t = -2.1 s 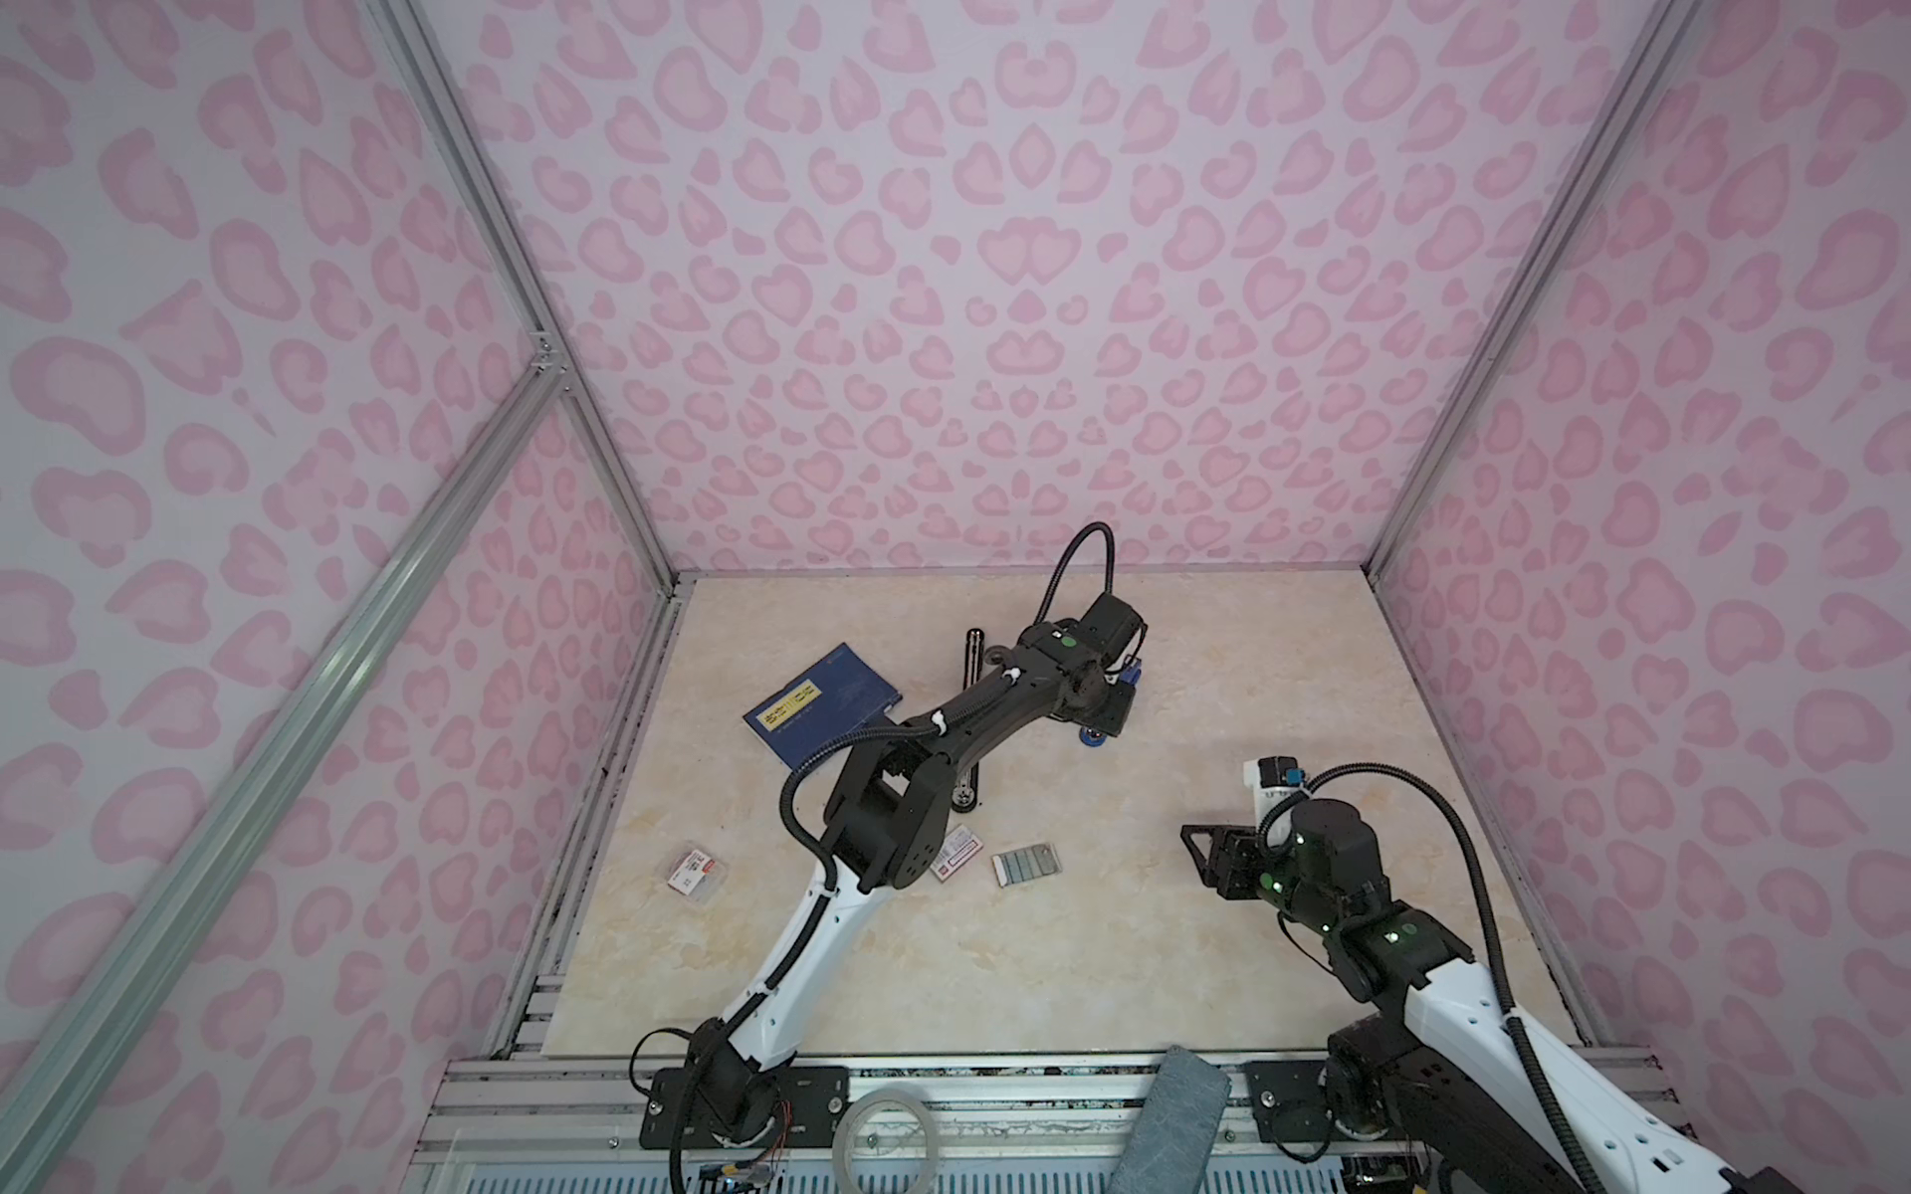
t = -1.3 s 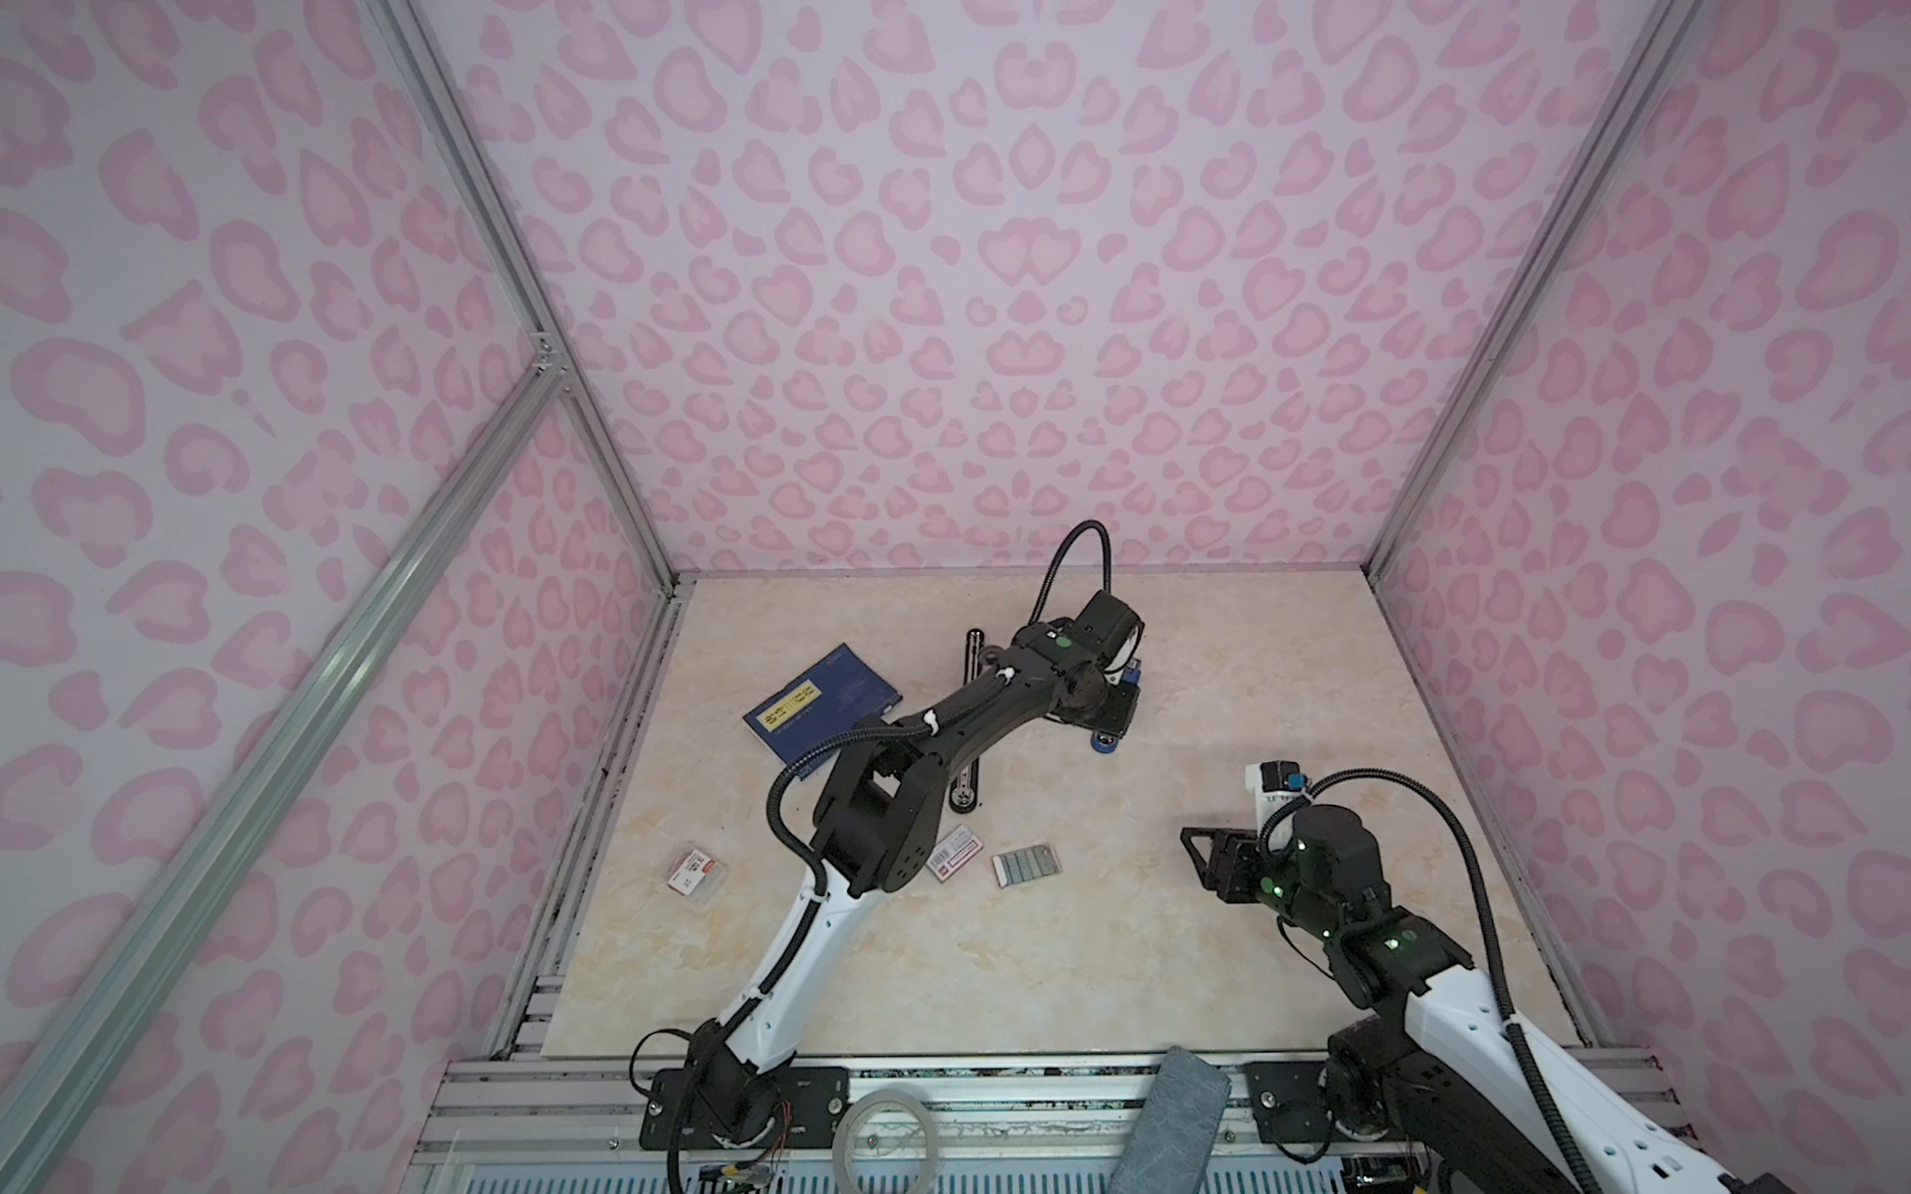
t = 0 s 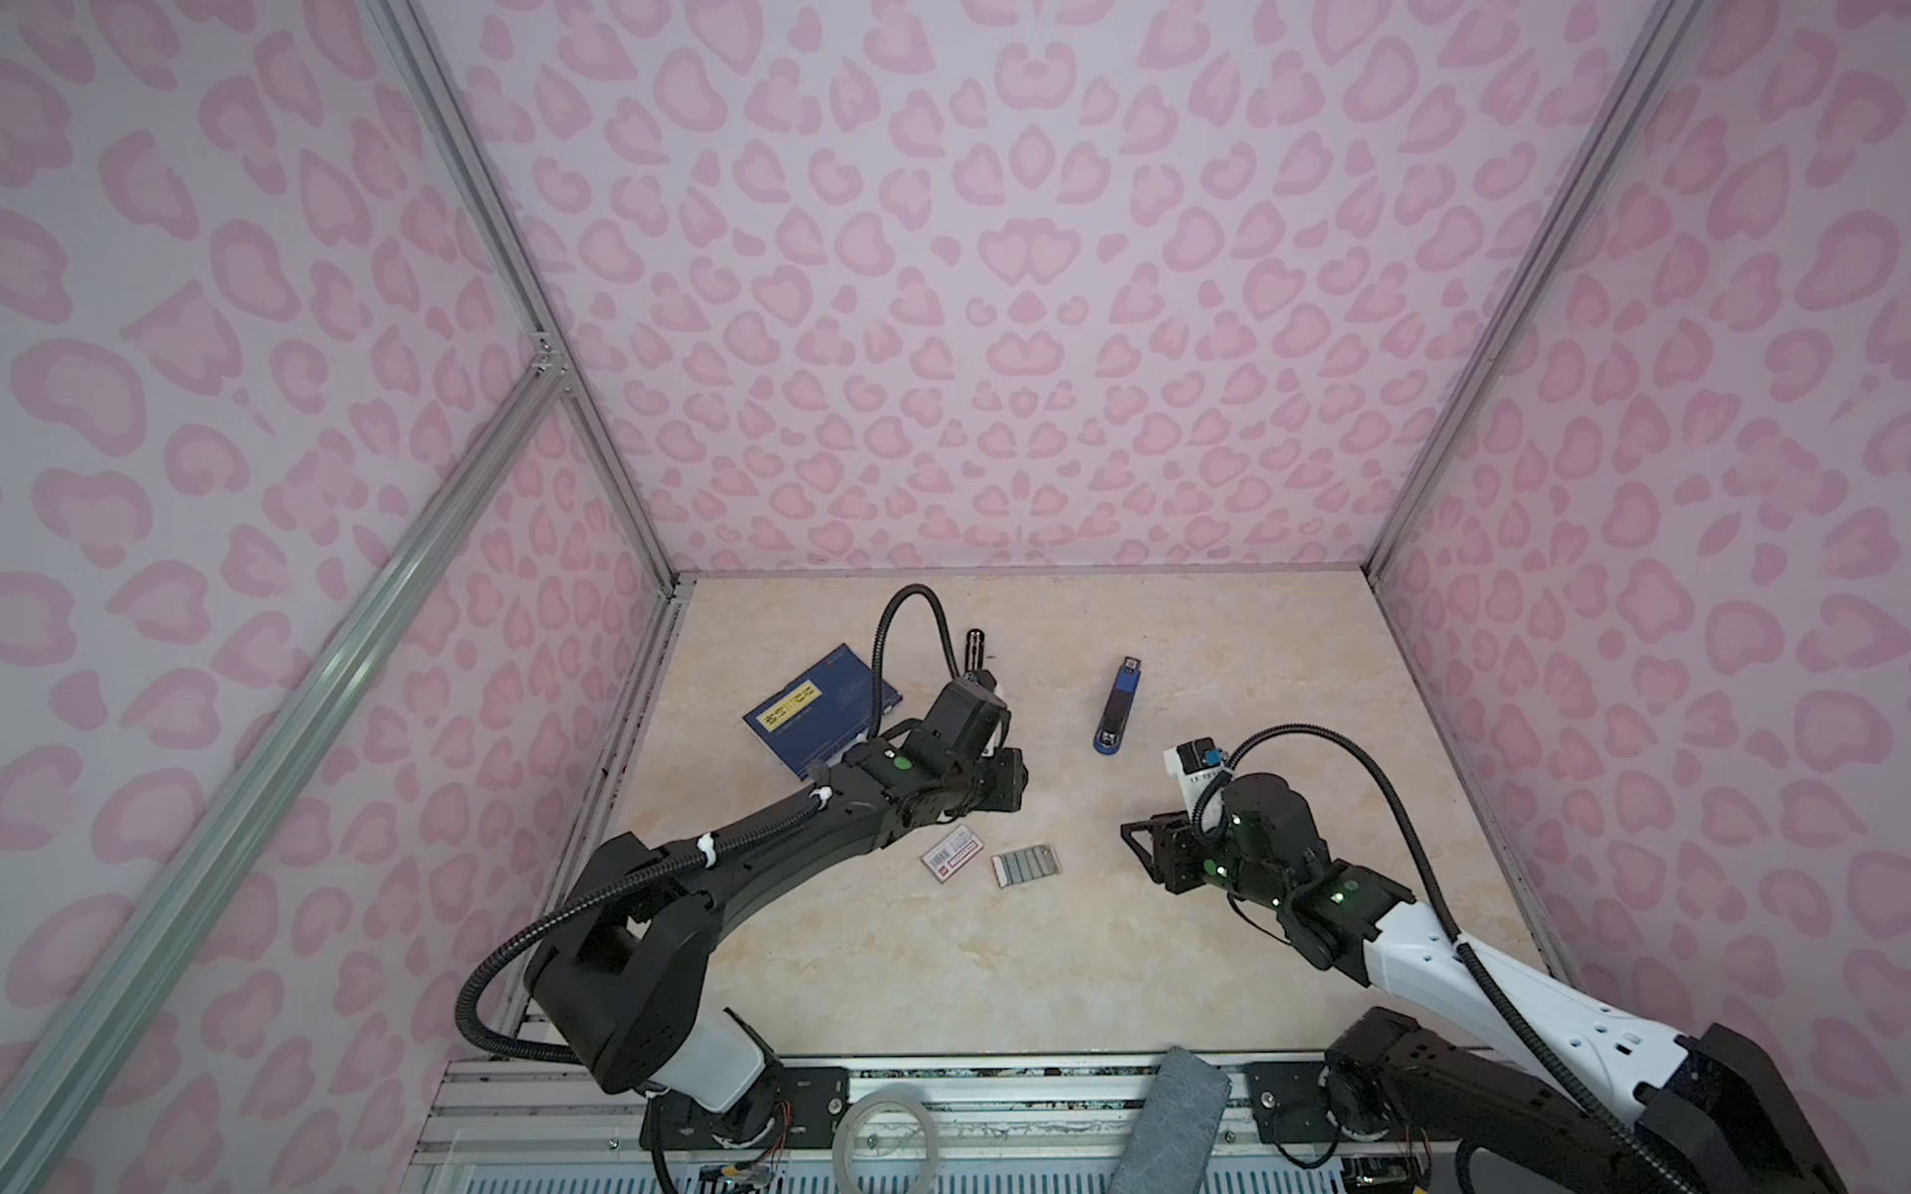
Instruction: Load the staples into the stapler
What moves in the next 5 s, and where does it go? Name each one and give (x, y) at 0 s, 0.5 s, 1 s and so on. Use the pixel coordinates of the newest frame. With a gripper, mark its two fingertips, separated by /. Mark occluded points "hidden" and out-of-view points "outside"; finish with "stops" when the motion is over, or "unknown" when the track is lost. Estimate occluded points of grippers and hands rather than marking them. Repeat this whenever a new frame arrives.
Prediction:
robot's left gripper: (993, 775)/(1025, 777) (997, 858)/(1036, 859) (993, 876)/(1036, 877) (1010, 856)/(1051, 856) (1014, 847)/(1056, 848) (999, 874)/(1043, 873) (1029, 847)/(1070, 846) (1034, 849)/(1059, 854) (1047, 866)/(1065, 875) (1057, 872)/(1073, 881) (1063, 870)/(1080, 879)

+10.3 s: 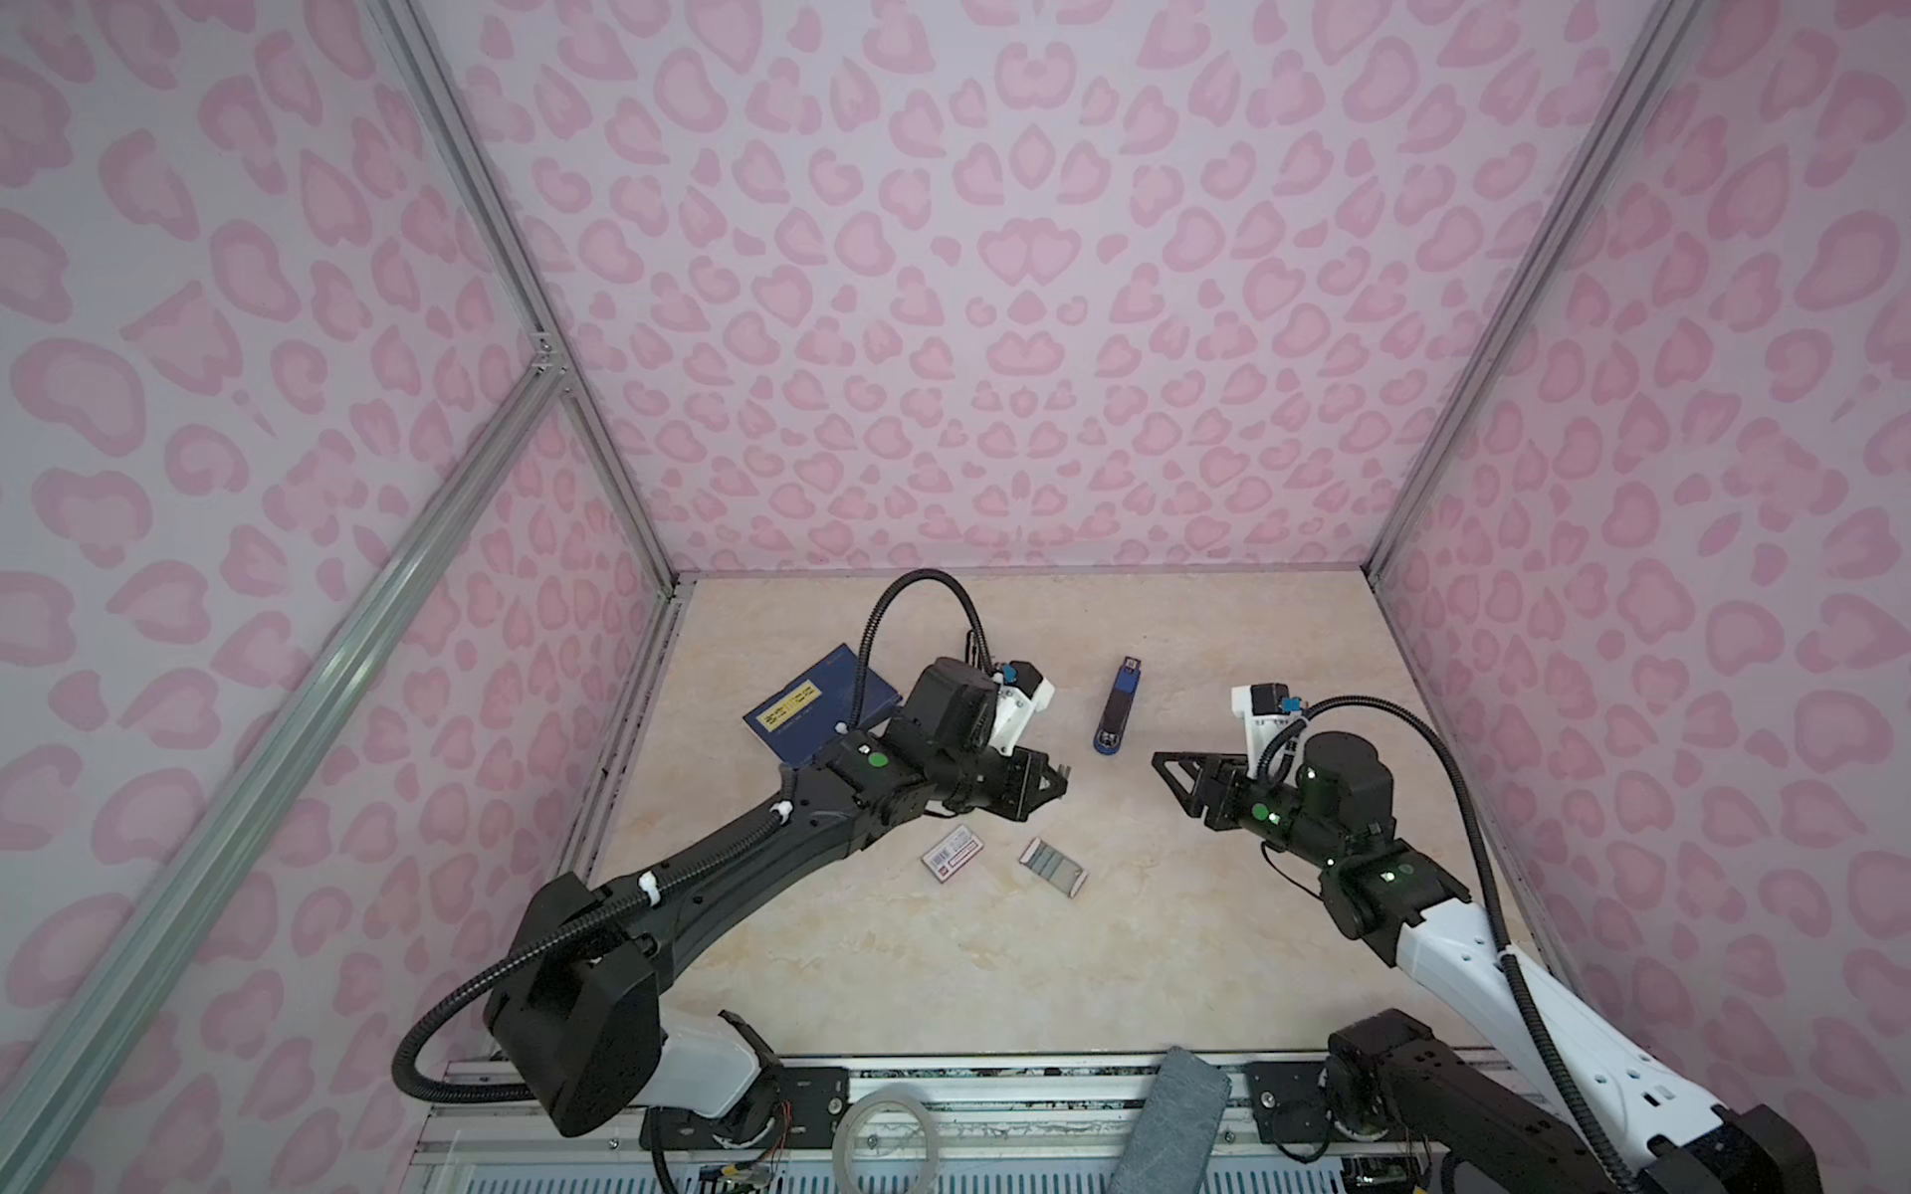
silver staple strip: (1066, 776) (1081, 746) (1093, 752) (1095, 755) (1096, 755) (1096, 755) (1102, 761) (1120, 764) stops
robot's left gripper: (1065, 787)/(1066, 787) (1081, 758)/(1081, 758) (1093, 764)/(1093, 765) (1096, 768)/(1096, 768) (1097, 769)/(1097, 770) (1097, 768)/(1098, 769) (1082, 757)/(1090, 769) (950, 755)/(1003, 751) (940, 752)/(993, 748) (970, 753)/(1012, 751) (1006, 761)/(1047, 761)
robot's right gripper: (1154, 758)/(1178, 758) (1142, 720)/(1153, 717) (1119, 734)/(1116, 721) (1104, 743)/(1100, 732) (1101, 744)/(1097, 736) (1099, 742)/(1097, 738) (1109, 737)/(1108, 734) (1127, 741)/(1126, 737) stops

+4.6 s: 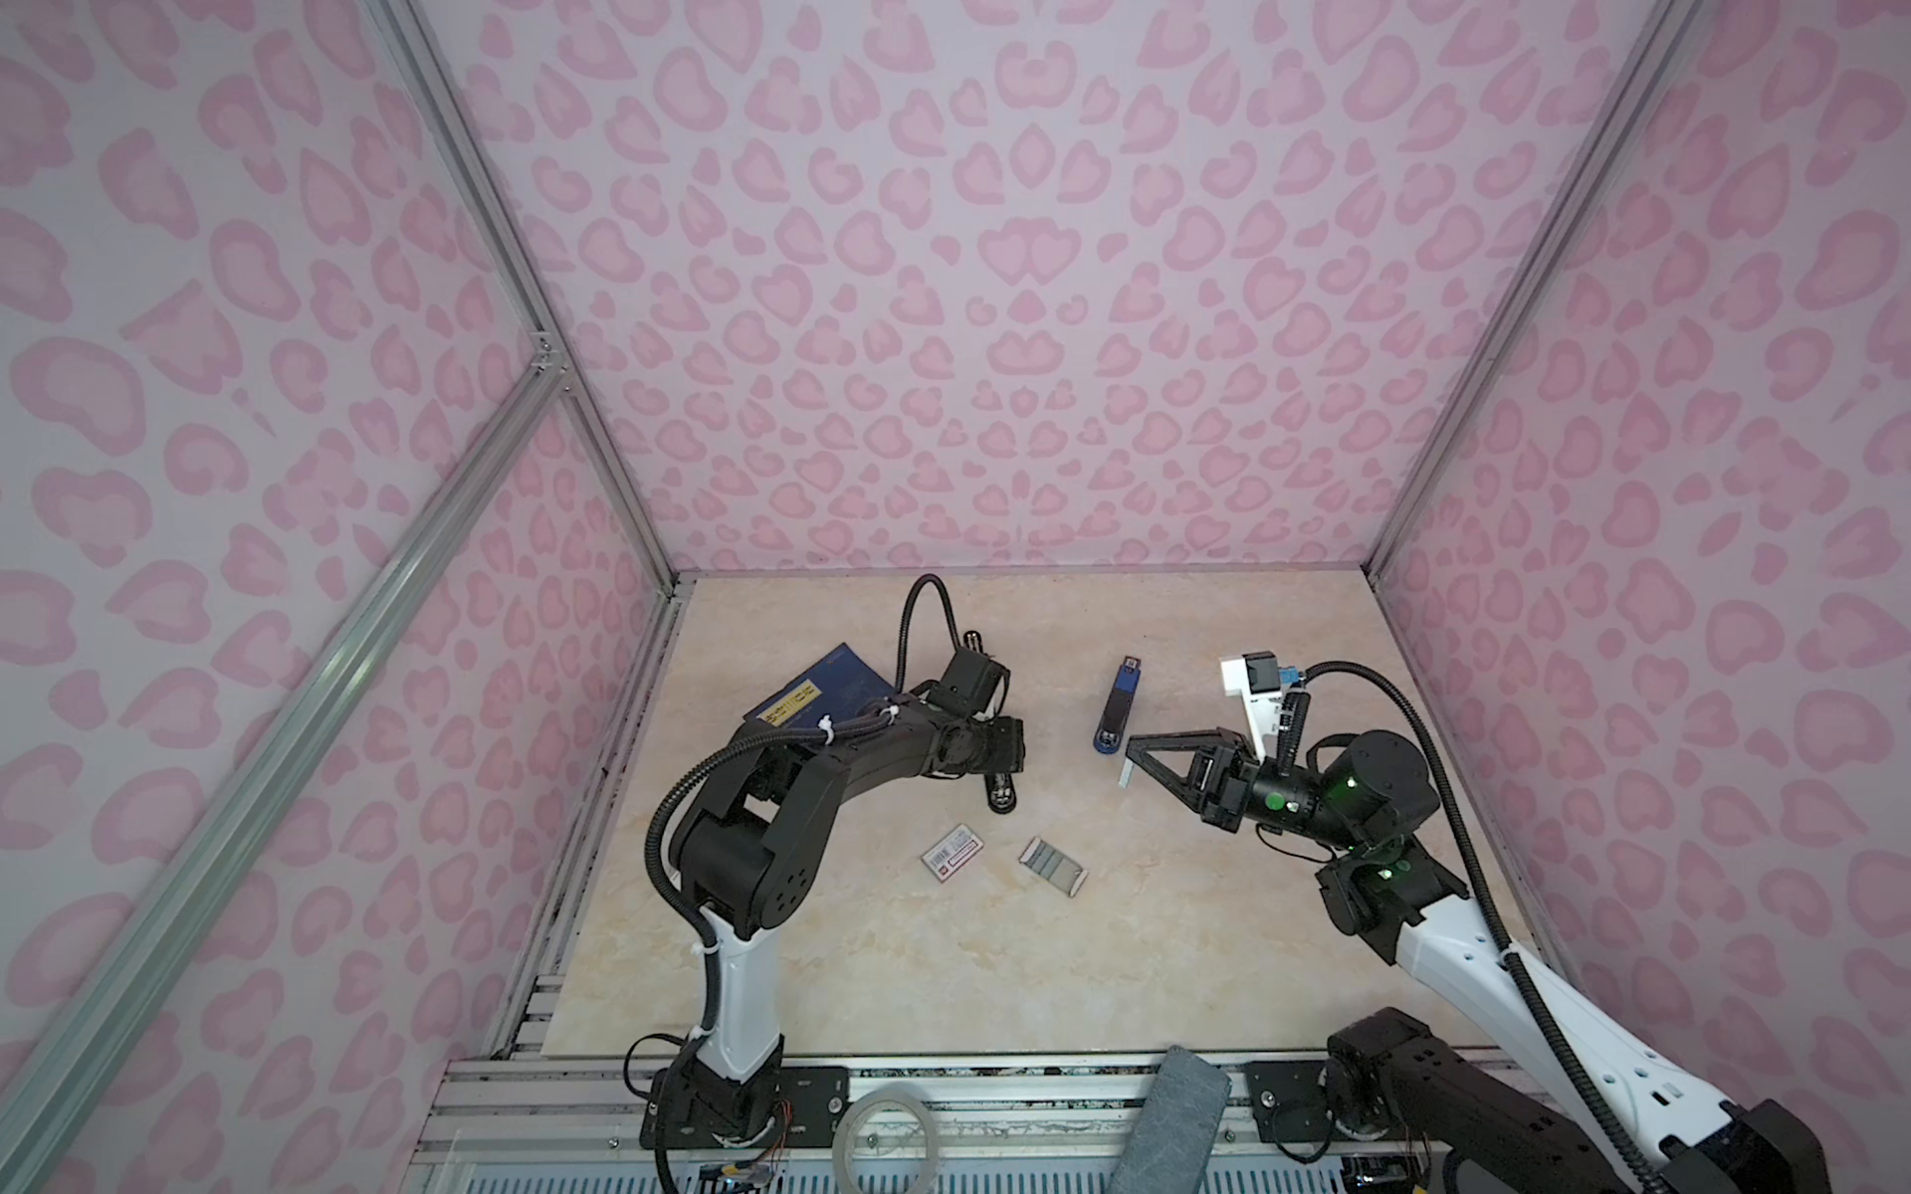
silver staple strip: (1126, 767) (1119, 759) (1087, 716) (1043, 691) hidden hidden hidden hidden hidden hidden hidden
robot's left gripper: (983, 754)/(1024, 752) (1002, 765)/(1046, 765) (914, 753)/(962, 740) (895, 739)/(938, 717) (904, 755)/(944, 735) (911, 767)/(948, 747) stops
robot's right gripper: (1129, 746)/(1129, 743) (1130, 741)/(1131, 738) (1093, 694)/(1097, 693) (1031, 667)/(1038, 667) (1000, 676)/(1007, 674) (995, 698)/(1002, 696) (1000, 708)/(1007, 707) (1000, 714)/(1007, 712) (1005, 721)/(1011, 719) (1000, 716)/(1017, 711) (982, 719)/(1007, 711)

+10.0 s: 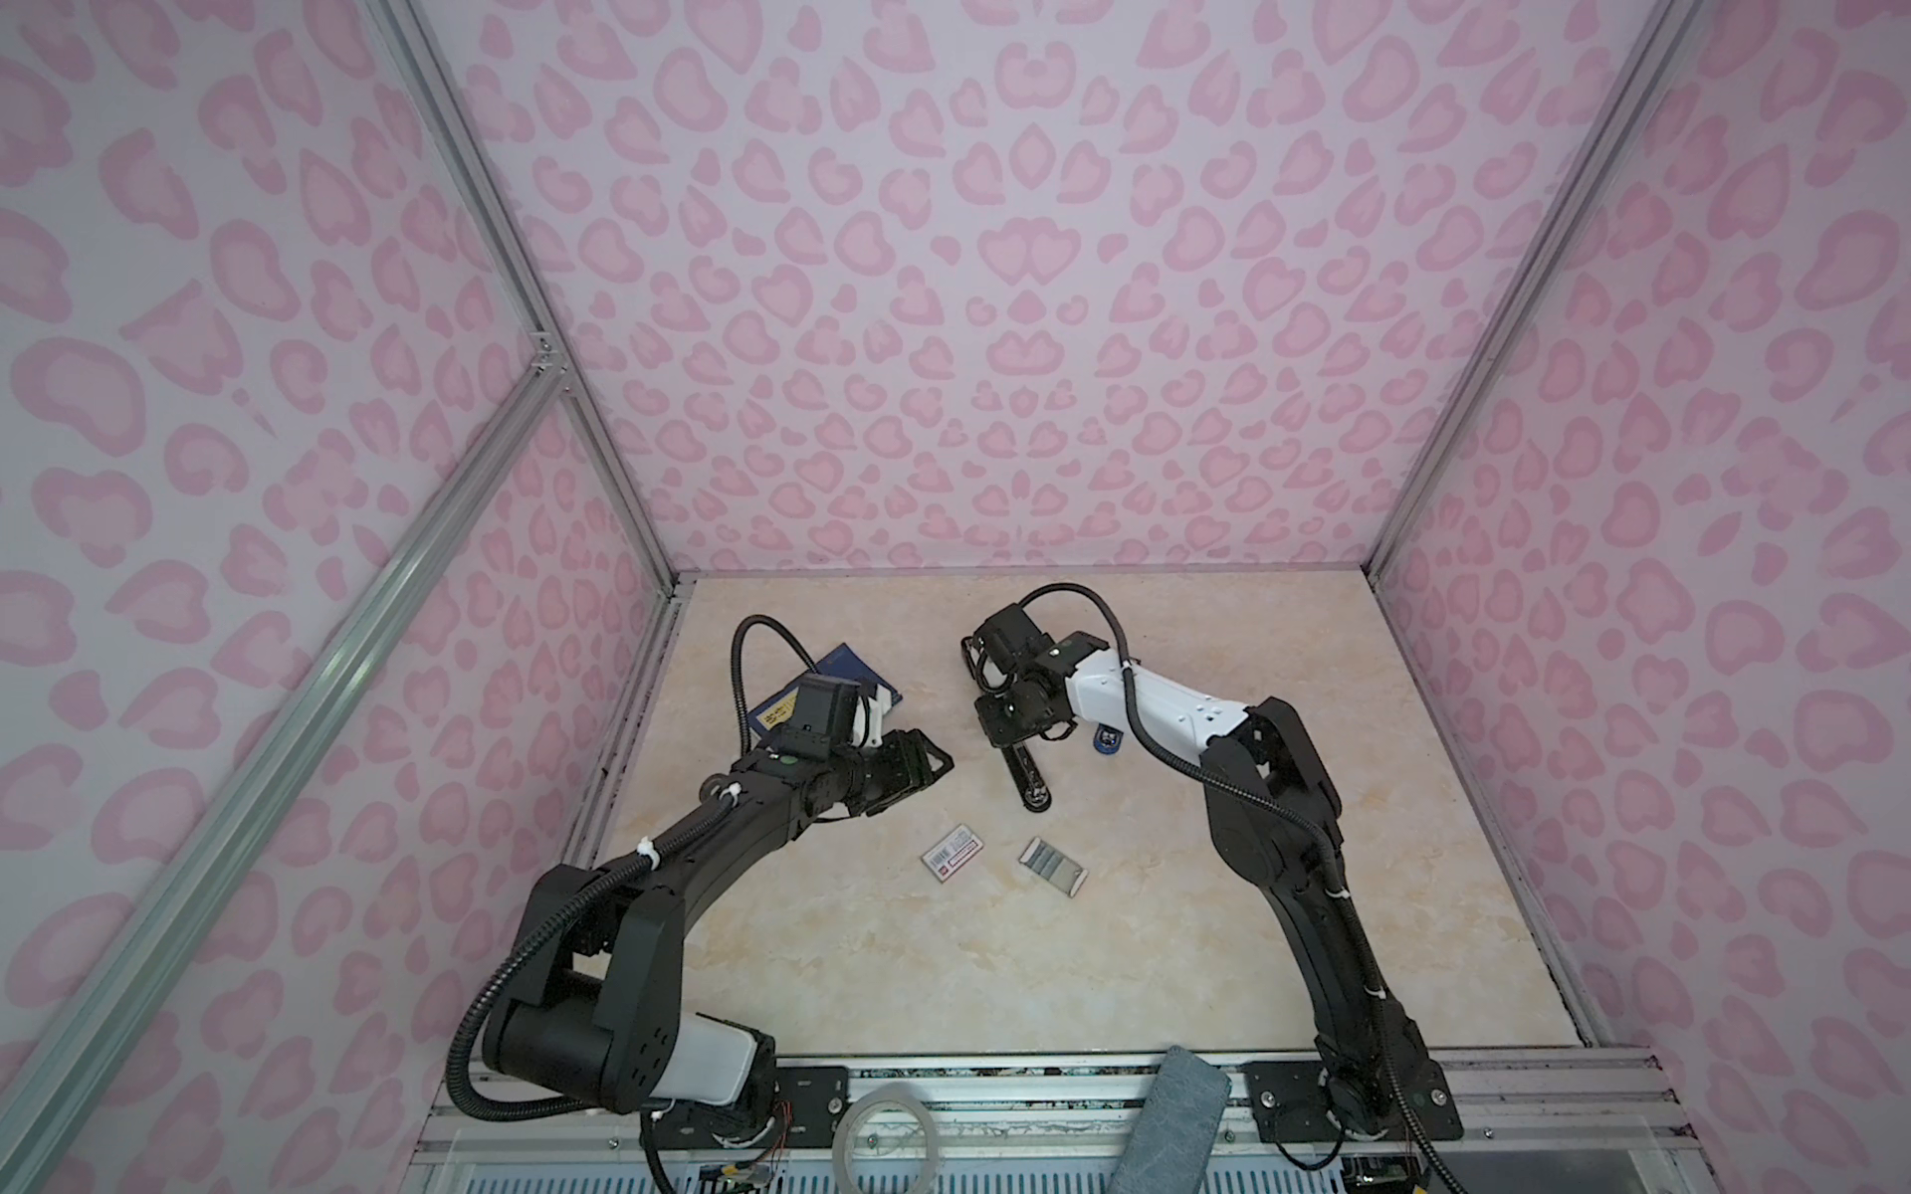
black stapler: (1006, 725) (1006, 725) (1006, 725) (1006, 728) (1012, 734) (1018, 740) (1018, 740) (1018, 740) (1002, 740) (964, 733) (959, 731)
red and white staple box: (952, 854) (952, 854) (952, 854) (952, 854) (952, 854) (952, 854) (952, 854) (952, 854) (952, 854) (922, 841) (917, 839)
silver staple strip: hidden hidden hidden hidden hidden hidden hidden (1009, 713) (999, 713) hidden (970, 707)
robot's right gripper: (989, 734)/(1007, 727) (991, 739)/(1011, 731) (990, 731)/(1010, 723) (987, 733)/(1007, 725) (1001, 754)/(1020, 746) (1013, 771)/(1030, 764) (1027, 795)/(1045, 787) (1064, 775)/(1082, 769) (1029, 794)/(1045, 788) (942, 787)/(960, 779) (974, 831)/(994, 821)

